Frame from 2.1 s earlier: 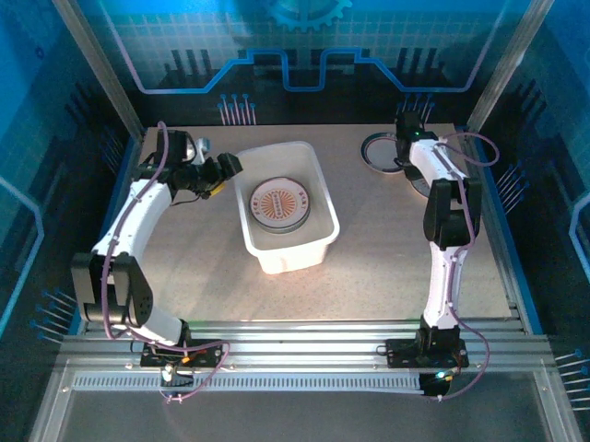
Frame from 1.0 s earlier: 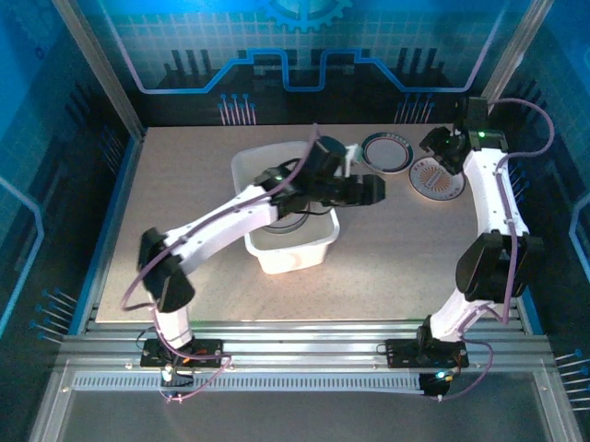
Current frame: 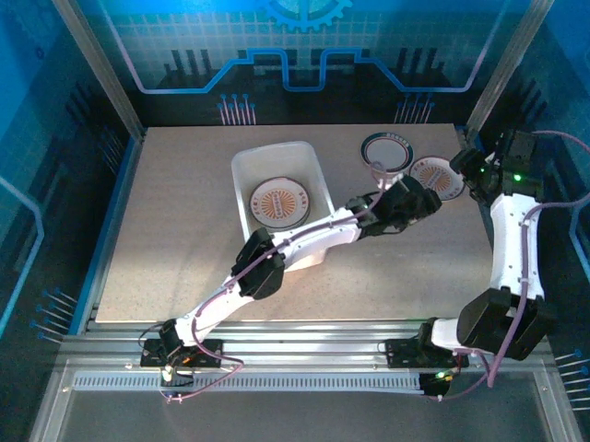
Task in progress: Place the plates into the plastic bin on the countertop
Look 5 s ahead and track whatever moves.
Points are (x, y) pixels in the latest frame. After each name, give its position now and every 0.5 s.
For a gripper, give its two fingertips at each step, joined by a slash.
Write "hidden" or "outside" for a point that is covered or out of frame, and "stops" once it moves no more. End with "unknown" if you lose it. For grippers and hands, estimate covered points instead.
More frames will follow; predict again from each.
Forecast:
green-rimmed white plate: (386, 153) (386, 153) (386, 153) (386, 153) (386, 153) (386, 153) (379, 152) (368, 150) (363, 154) (365, 161) (371, 171)
white plastic bin: (285, 205) (285, 205) (283, 203) (271, 196) (265, 192) stops
orange sunburst plate: (279, 203) (279, 203) (277, 202) (269, 194) (265, 191) stops
robot's left gripper: (413, 214)/(433, 202) (412, 217)/(427, 204) (400, 209)/(416, 198) (380, 198)/(397, 188) (373, 188)/(390, 178) (366, 180)/(382, 170) (353, 175)/(369, 164) (358, 176)/(374, 166) (358, 175)/(374, 166) (358, 173)/(374, 163) (357, 168)/(375, 155)
robot's right gripper: (458, 163)/(473, 179) (457, 166)/(470, 181) (435, 165)/(448, 177) (426, 170)/(439, 179) (420, 172)/(431, 183) (397, 173)/(406, 183) (371, 162)/(380, 171) (377, 170)/(386, 180) (375, 165)/(384, 175) (378, 168)/(380, 170) (389, 182)/(389, 183)

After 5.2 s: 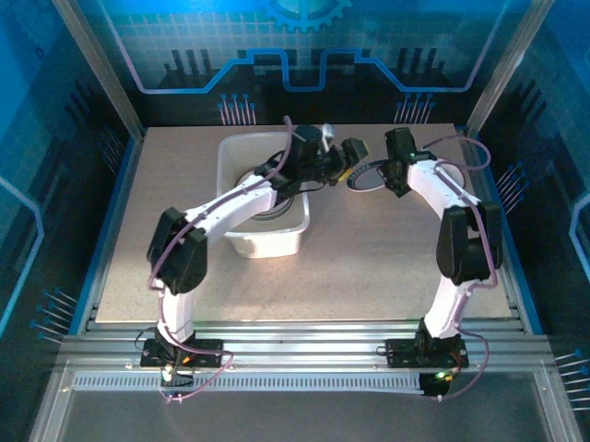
green-rimmed white plate: (373, 175) (371, 167) (366, 161) (350, 166) (338, 162) (306, 159) (276, 164) (271, 171) (267, 178) (267, 186) (266, 190)
robot's left gripper: (351, 168)/(367, 153) (325, 177)/(342, 164) (313, 186)/(327, 169) (319, 188)/(331, 174) (319, 175)/(320, 174) (282, 164)/(282, 163) (252, 182)/(253, 181) (245, 188)/(246, 187) (256, 191)/(257, 190) (263, 199)/(264, 198) (265, 203)/(267, 199)
robot's right gripper: (392, 180)/(393, 181) (401, 173)/(401, 174) (392, 172)/(392, 172) (373, 184)/(373, 184) (366, 184)/(367, 184) (334, 148)/(360, 170) (345, 137)/(372, 157) (350, 145)/(376, 166) (353, 144)/(376, 166) (365, 145)/(387, 169) (390, 149)/(409, 174)

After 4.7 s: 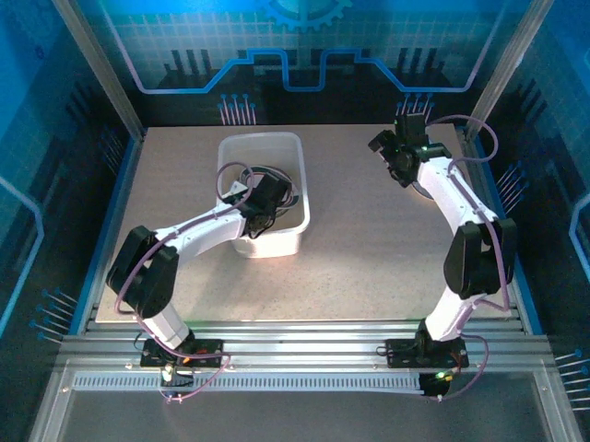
orange sunburst plate: (437, 179) (437, 179) (437, 179) (437, 179) (437, 179) (437, 179) (439, 178) (439, 178) (437, 178) (435, 179) (416, 182)
robot's left gripper: (264, 202)/(265, 201) (265, 212)/(271, 198) (256, 211)/(270, 185) (240, 195)/(261, 169) (242, 173)/(267, 152) (246, 179)/(272, 159) (240, 177)/(265, 156) (238, 175)/(263, 154) (241, 175)/(266, 153) stops
robot's right gripper: (378, 147)/(398, 172) (401, 151)/(418, 177) (412, 150)/(426, 176) (407, 148)/(419, 173) (418, 162)/(431, 182) (414, 171)/(429, 189) (407, 184)/(421, 200) (408, 183)/(423, 196) (406, 174)/(422, 189) (411, 176)/(422, 190) (399, 187)/(411, 199)

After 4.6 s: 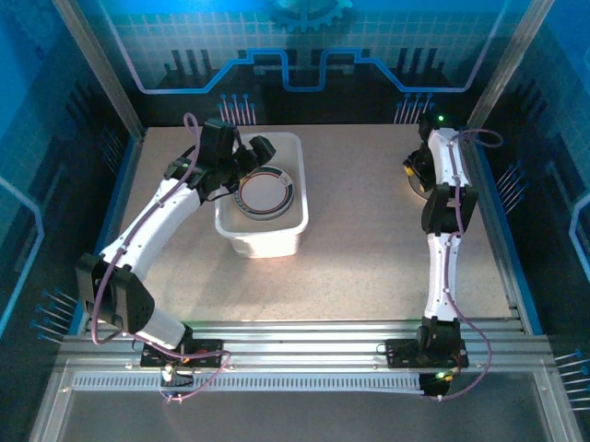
orange sunburst plate: (435, 180) (411, 182) (387, 185) (378, 186) (377, 186) (377, 186) (376, 186) (372, 178) (368, 169) (332, 152) (275, 172)
robot's left gripper: (244, 174)/(269, 152) (245, 174)/(269, 152) (243, 174)/(267, 153) (245, 173)/(269, 152) (245, 173)/(269, 153) (247, 174)/(271, 154) (247, 174)/(271, 154) (247, 174)/(271, 154) (240, 171)/(266, 152) (192, 157)/(216, 135) (176, 169)/(200, 146)
robot's right gripper: (410, 176)/(421, 189) (396, 188)/(407, 201) (359, 191)/(373, 203) (382, 192)/(396, 208) (379, 196)/(391, 212) (379, 203)/(389, 218) (384, 201)/(389, 211) (385, 196)/(386, 199) (388, 183)/(388, 184) (345, 155)/(345, 156) (292, 177)/(292, 177)

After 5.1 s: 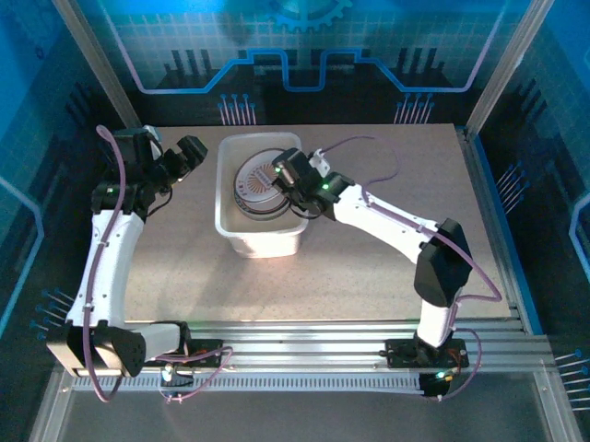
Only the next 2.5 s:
orange sunburst plate: (264, 176) (260, 186) (261, 189) stops
robot's left gripper: (176, 172)/(200, 149) (179, 178)/(203, 155) (179, 186)/(203, 164) (166, 203)/(195, 187) (175, 219)/(207, 214) (176, 209)/(208, 206)
robot's right gripper: (288, 182)/(288, 183) (277, 191)/(277, 192) (266, 186)/(287, 205) (288, 181)/(325, 185) (407, 228)/(440, 234) (388, 211)/(419, 210)

